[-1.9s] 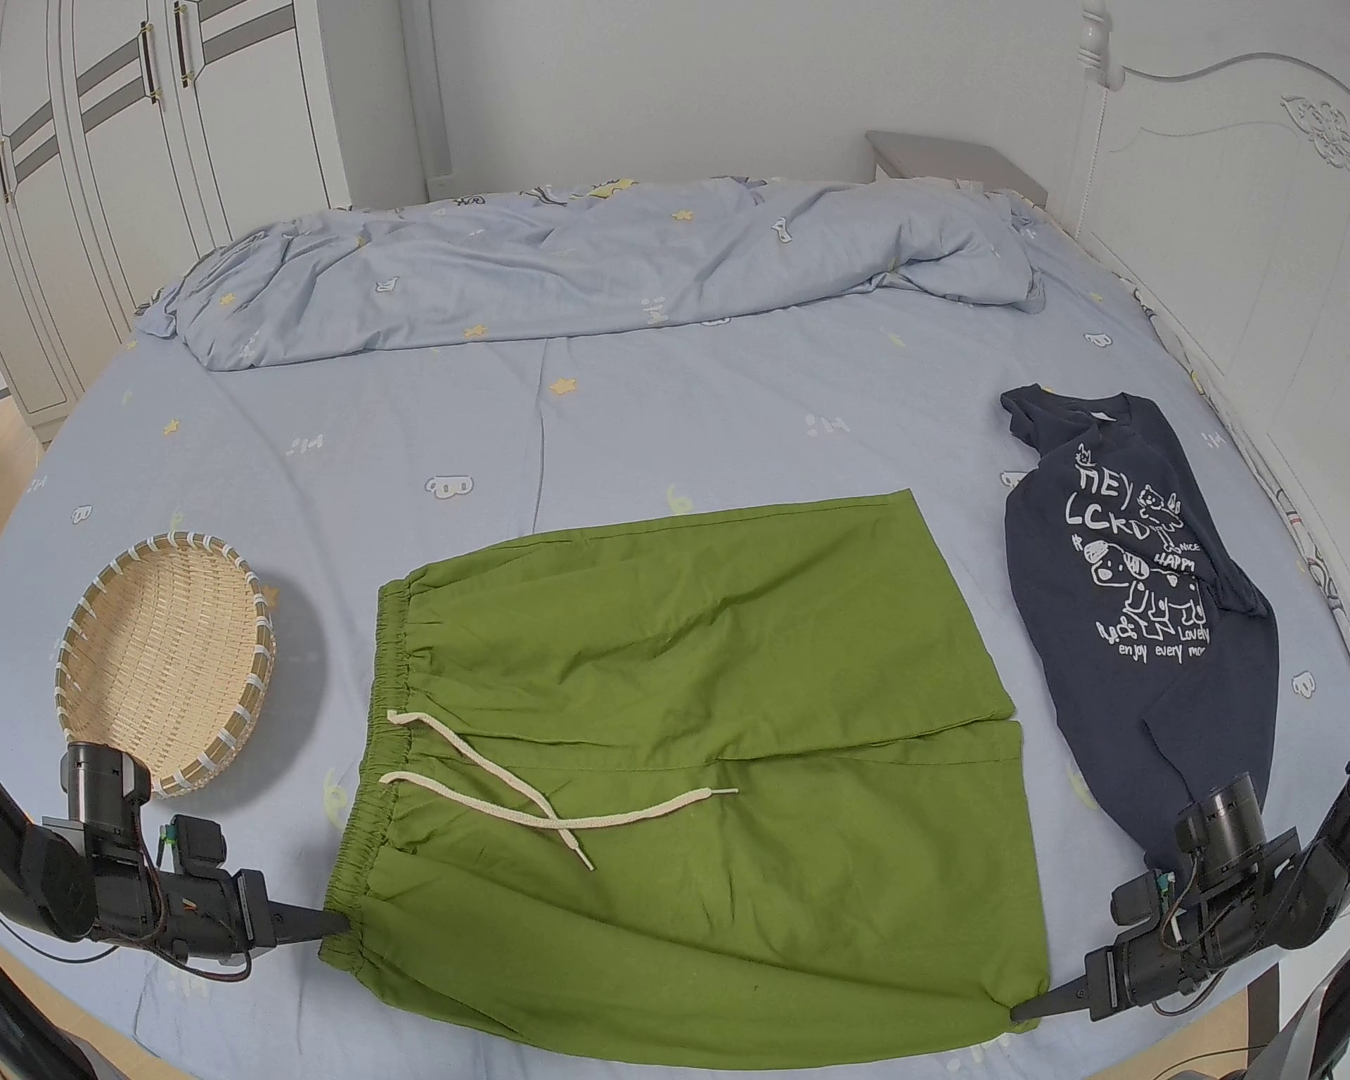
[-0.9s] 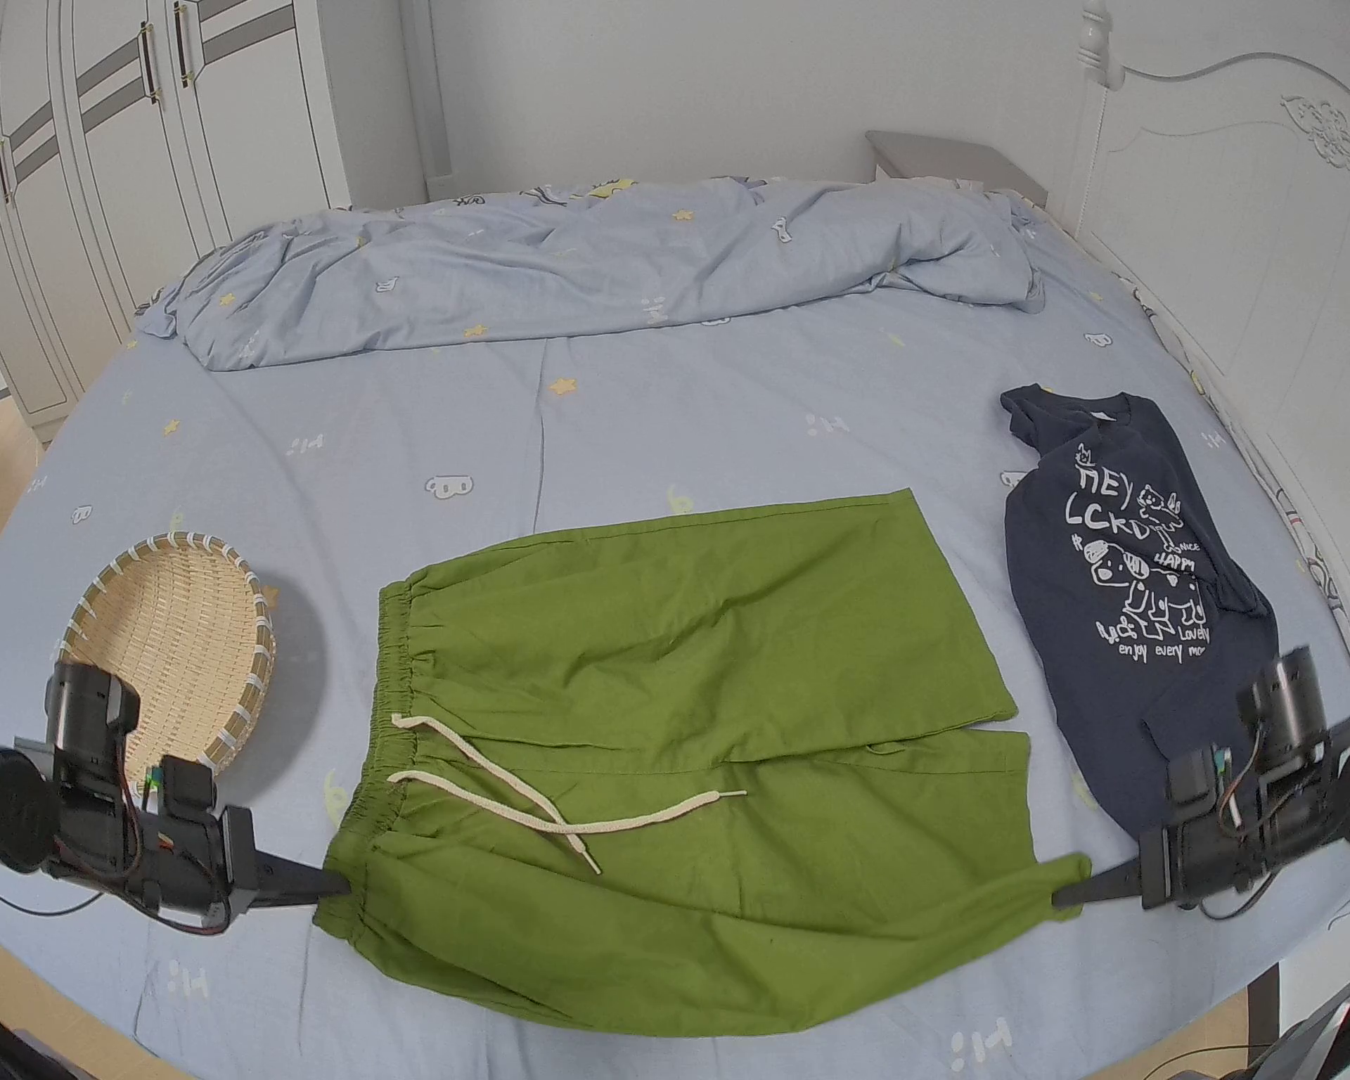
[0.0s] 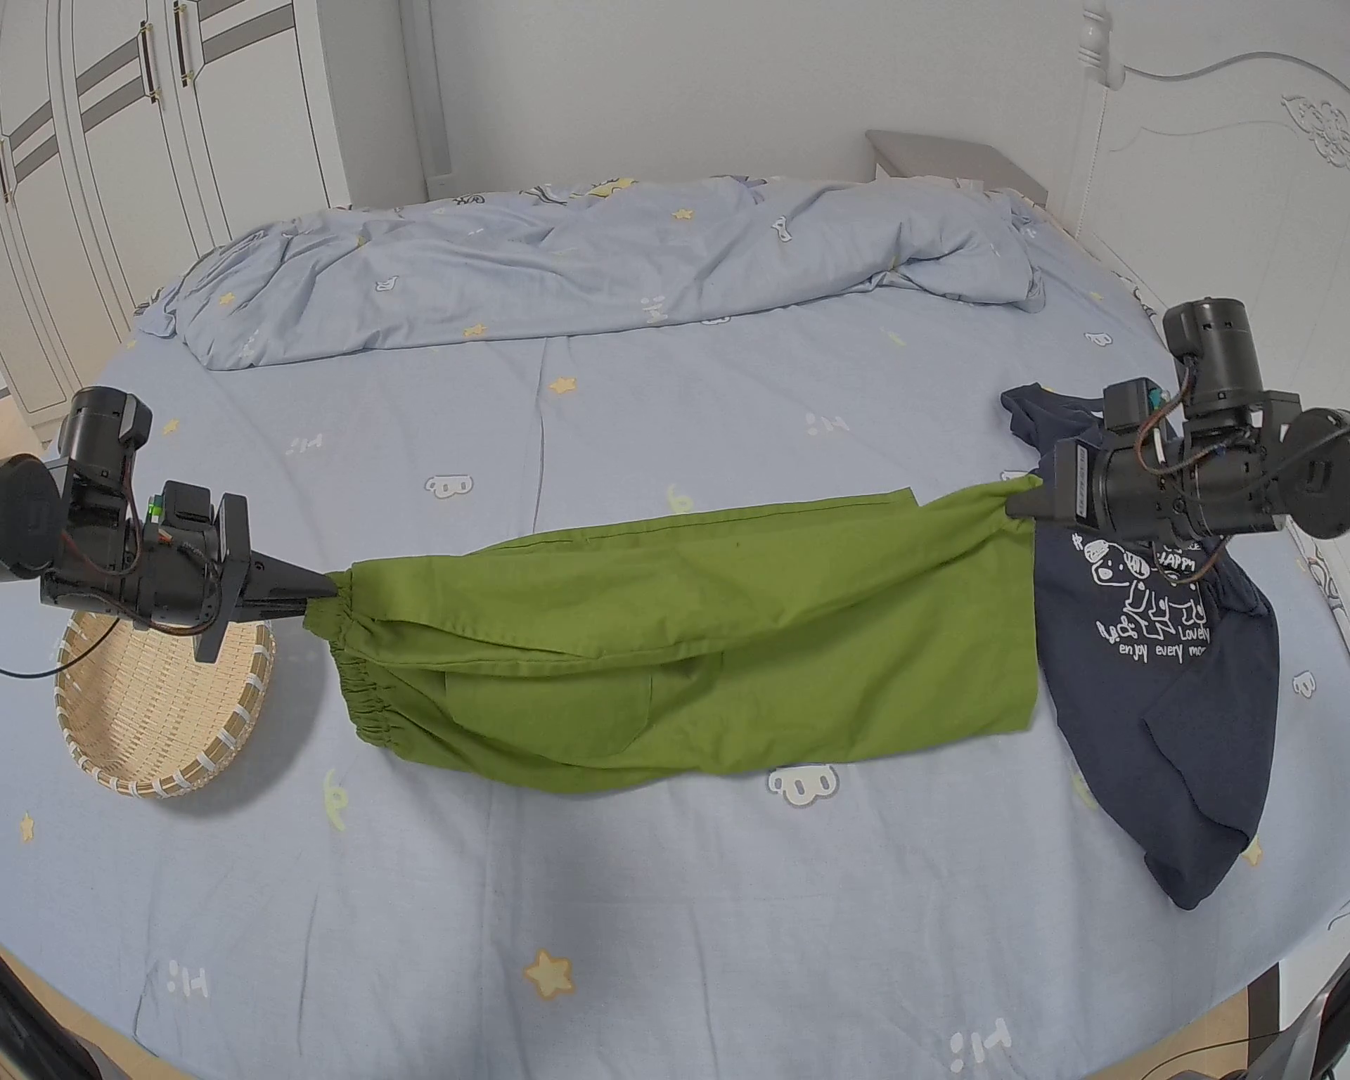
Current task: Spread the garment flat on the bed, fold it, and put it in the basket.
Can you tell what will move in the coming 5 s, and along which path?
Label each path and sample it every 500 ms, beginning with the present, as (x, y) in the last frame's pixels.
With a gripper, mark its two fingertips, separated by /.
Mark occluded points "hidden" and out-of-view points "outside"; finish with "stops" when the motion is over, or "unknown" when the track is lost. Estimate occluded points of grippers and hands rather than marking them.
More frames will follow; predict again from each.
green drawstring shorts: (683, 639) (683, 618) (677, 597) (677, 622) (679, 633) (681, 635) (683, 637) (686, 637) (685, 636) (683, 629) (681, 624)
robot's left gripper: (329, 593)/(333, 586) (339, 568)/(343, 562) (333, 535)/(336, 528) (350, 547)/(354, 541) (358, 567)/(362, 561) (368, 575)/(372, 569) (375, 576)/(379, 570) (371, 593)/(400, 543) (407, 585)/(448, 508) (409, 533)/(441, 452) (394, 531)/(428, 449)
robot's right gripper: (1009, 506)/(1015, 508) (975, 468)/(981, 470) (959, 452)/(965, 454) (955, 495)/(961, 496) (950, 511)/(956, 513) (947, 519)/(953, 520) (945, 533)/(951, 534) (915, 531)/(973, 542) (902, 534)/(983, 550) (917, 561)/(997, 586) (960, 538)/(1029, 576)

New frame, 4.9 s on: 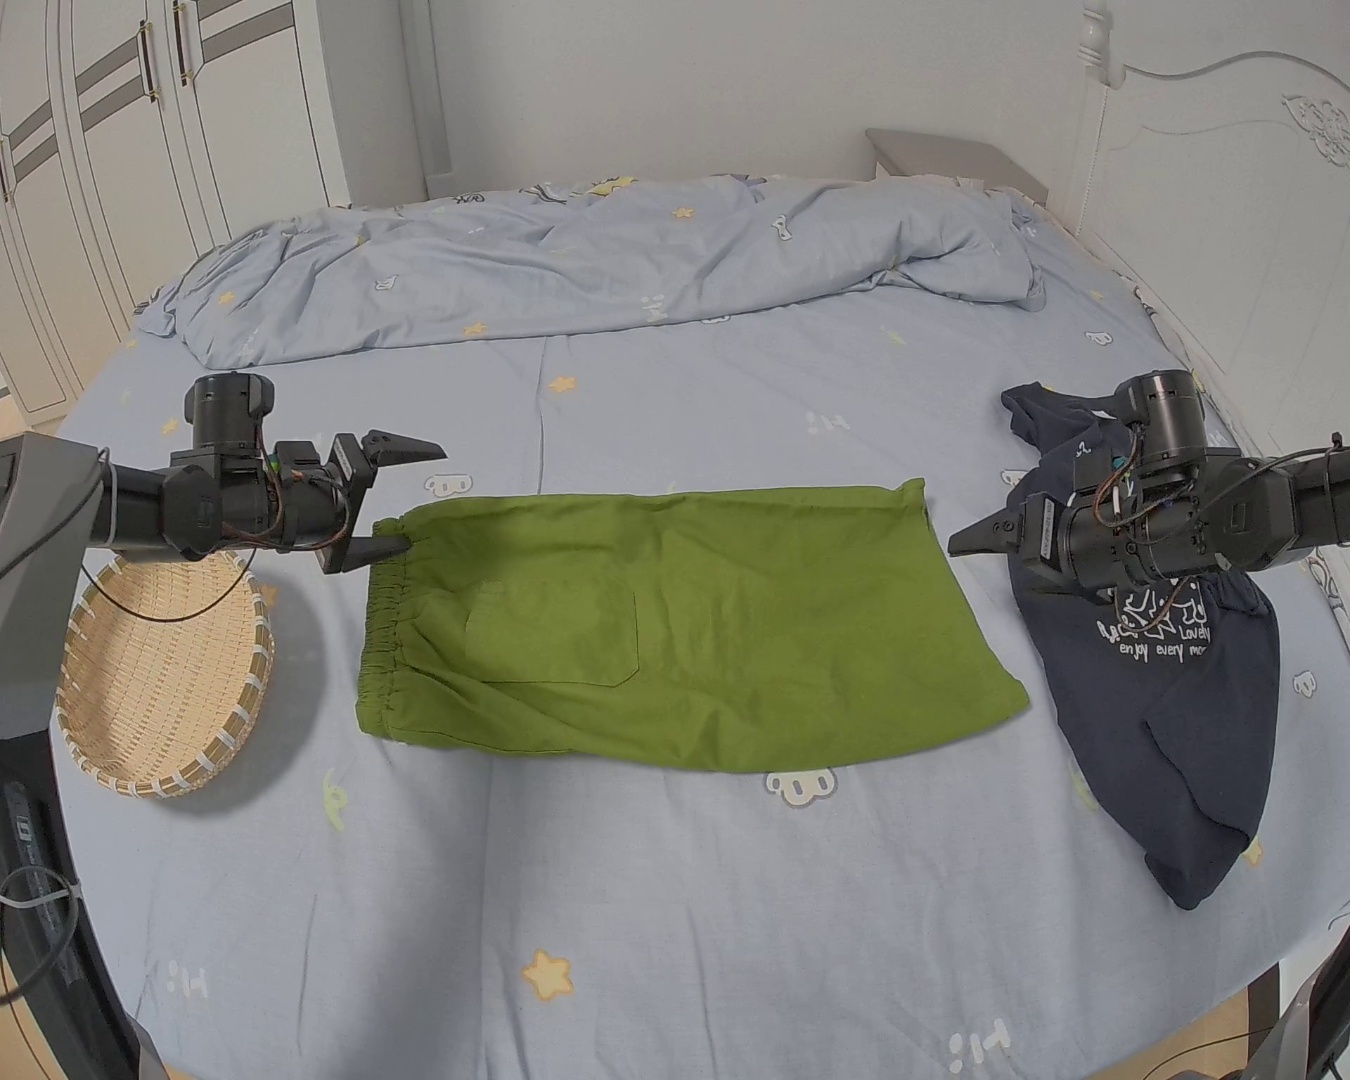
green drawstring shorts: (681, 624) (681, 624) (681, 624) (681, 624) (681, 624) (679, 623) (676, 621) (674, 620) (673, 619) (674, 674) (675, 768)
robot's left gripper: (407, 534)/(440, 453) (342, 592)/(389, 548) (364, 636)/(408, 591) (383, 634)/(425, 583) (400, 639)/(439, 586) (417, 618)/(424, 609) (414, 608)/(420, 600) (412, 605)/(419, 596) (410, 602)/(416, 594) (401, 623)/(407, 615) (376, 749)/(383, 741)
robot's right gripper: (953, 547)/(1025, 583) (984, 523)/(1035, 570) (976, 539)/(1026, 586) (971, 548)/(1021, 594) (971, 549)/(1022, 595) (961, 571)/(1012, 616) (948, 627)/(1001, 669) (923, 652)/(979, 691) (963, 668)/(968, 671) (981, 686)/(986, 690) (1011, 825)/(1017, 828)

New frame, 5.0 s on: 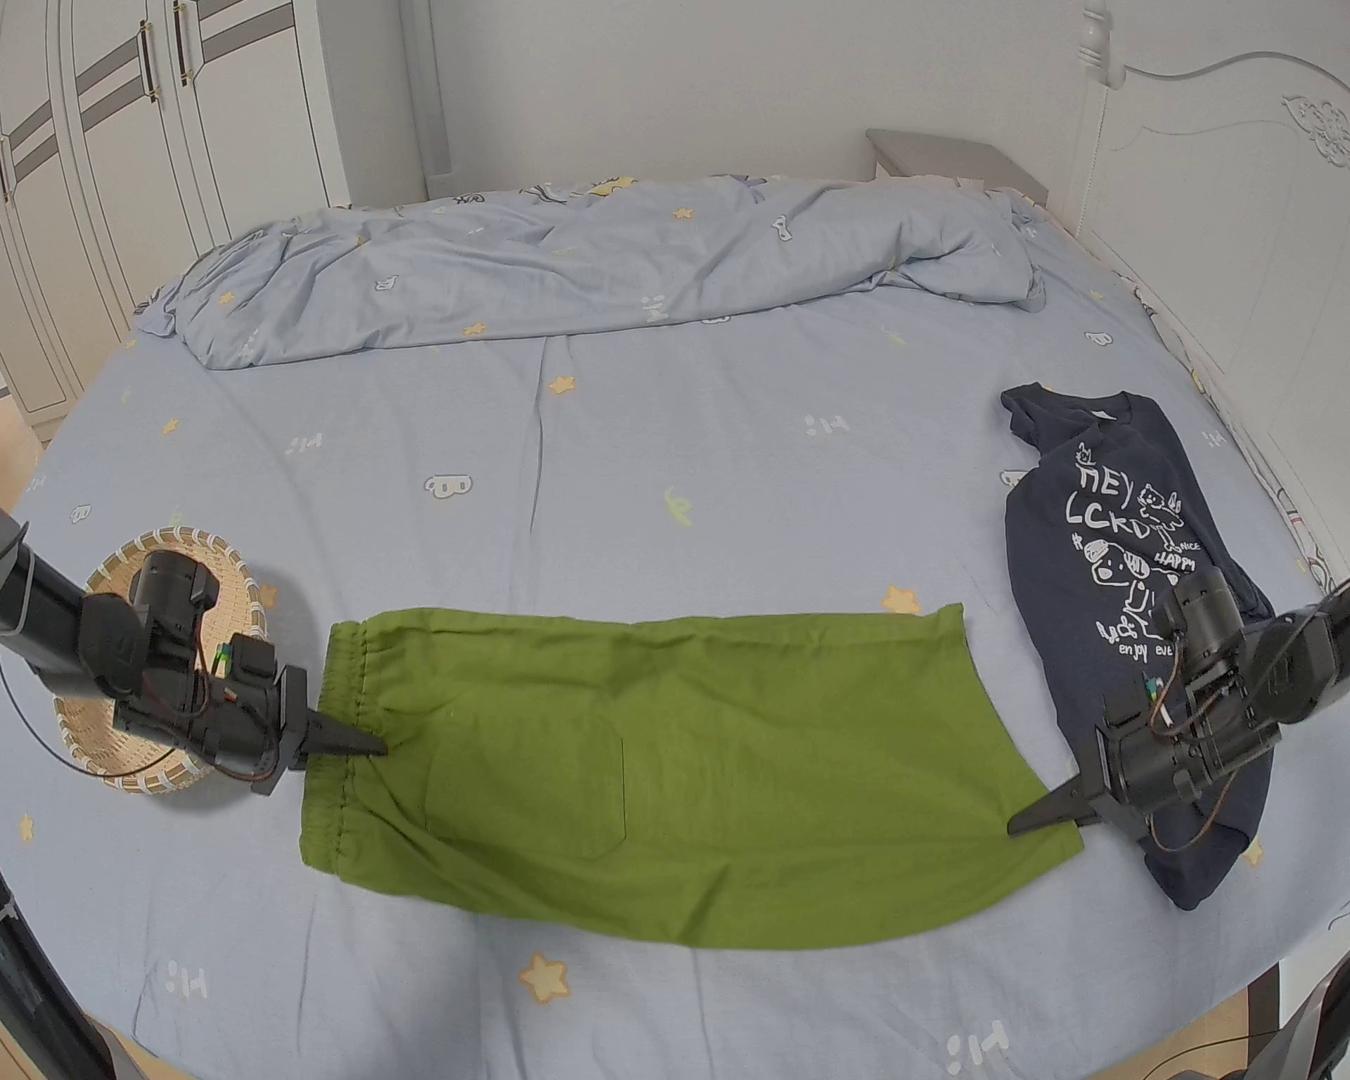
green drawstring shorts: (675, 768) (677, 852) (660, 861) (607, 861) (538, 839) (540, 833) (597, 844) (653, 854) (681, 861) (702, 868) (718, 872)
robot's left gripper: (376, 749)/(383, 741) (359, 840)/(368, 834) (350, 845)/(358, 840) (284, 813)/(292, 807) (207, 747)/(214, 741) (260, 725)/(272, 715) (451, 740)/(474, 725) (631, 764)/(657, 750) (733, 786)/(759, 774) (796, 817)/(826, 806) (734, 818)/(877, 755)
robot's right gripper: (1011, 825)/(1017, 828) (1025, 910)/(1030, 912) (1003, 905)/(1058, 923) (1014, 890)/(1067, 911) (1018, 885)/(1070, 905) (1018, 884)/(1071, 904) (1021, 883)/(1076, 900) stops

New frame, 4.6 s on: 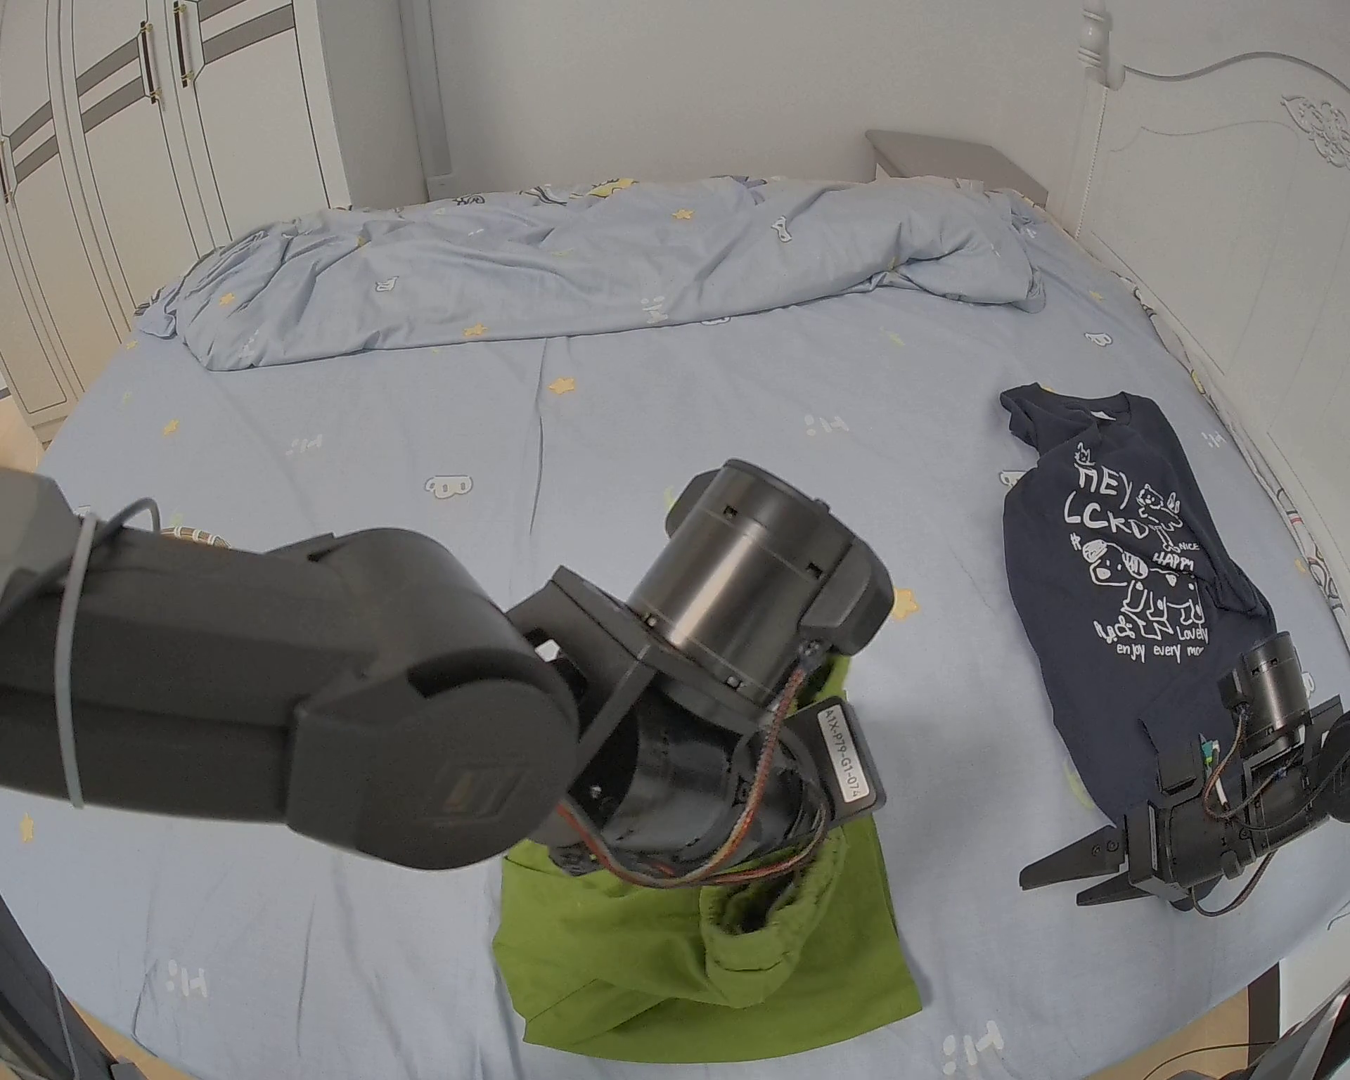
green drawstring shorts: (707, 869) (721, 873) (721, 873) (721, 873) (721, 873) (723, 873) (728, 871) (721, 869) (586, 858) (527, 823) (528, 830)
robot's left gripper: (791, 813)/(854, 787) (718, 810)/(860, 743) (535, 774)/(637, 716) (485, 808)/(548, 783) (537, 861)/(612, 853) (588, 876)/(667, 863) (622, 878)/(696, 867) (653, 871)/(661, 869) (543, 838)/(553, 832) (482, 777)/(491, 770) (503, 812)/(513, 806)
robot's right gripper: (1024, 880)/(1080, 898) (1025, 881)/(1080, 897) (1023, 814)/(1077, 833) (1025, 750)/(1076, 774) (1027, 747)/(1077, 771) (1027, 746)/(1078, 770) (1029, 746)/(1080, 770) stops

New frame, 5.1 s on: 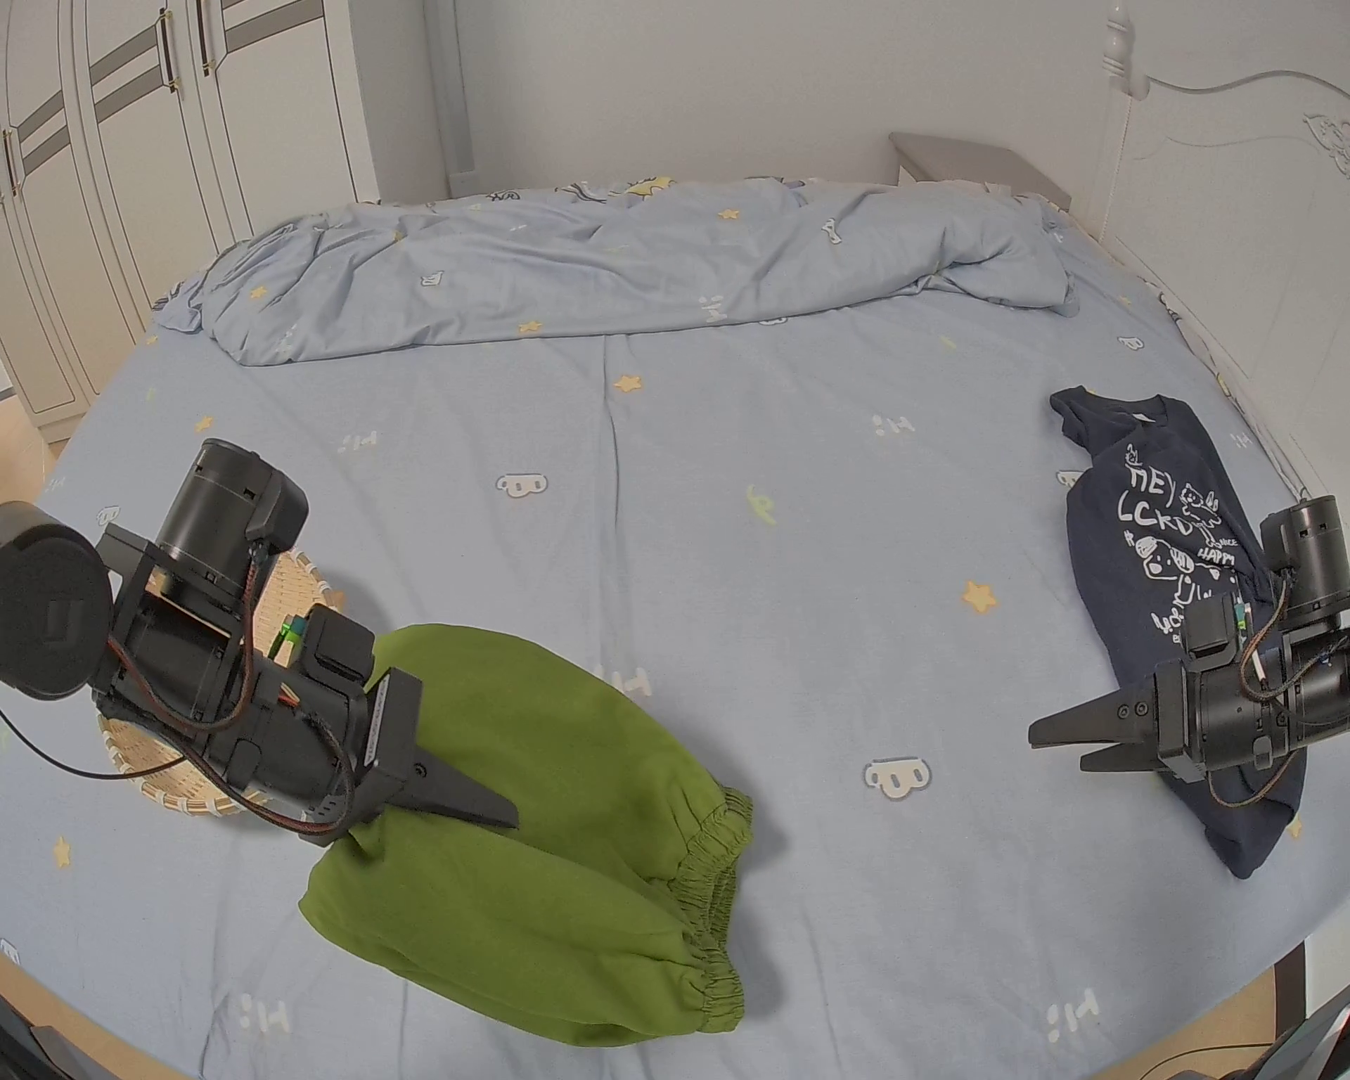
green drawstring shorts: (531, 833) (526, 832) (462, 752) (347, 632) (309, 614) (318, 664) (310, 677) stops
robot's left gripper: (504, 815)/(514, 810) (512, 835)/(522, 833) (436, 754)/(448, 758) (298, 611)/(308, 614) (232, 536)/(240, 536) (249, 670)/(256, 668) (246, 677)/(253, 675) (239, 677)/(292, 654) (182, 615)/(253, 589) (138, 675)/(208, 706) (63, 899)/(138, 980)
robot's right gripper: (1034, 737)/(1084, 762) (1035, 737)/(1084, 762) (1035, 737)/(1084, 763) (1029, 744)/(1080, 769) (1027, 747)/(1079, 772) (1025, 750)/(1076, 774) (1024, 754)/(1075, 777) (1024, 753)/(1076, 776) (1033, 745)/(1083, 767) (1161, 789)/(1193, 752) (1246, 956)/(1273, 869)

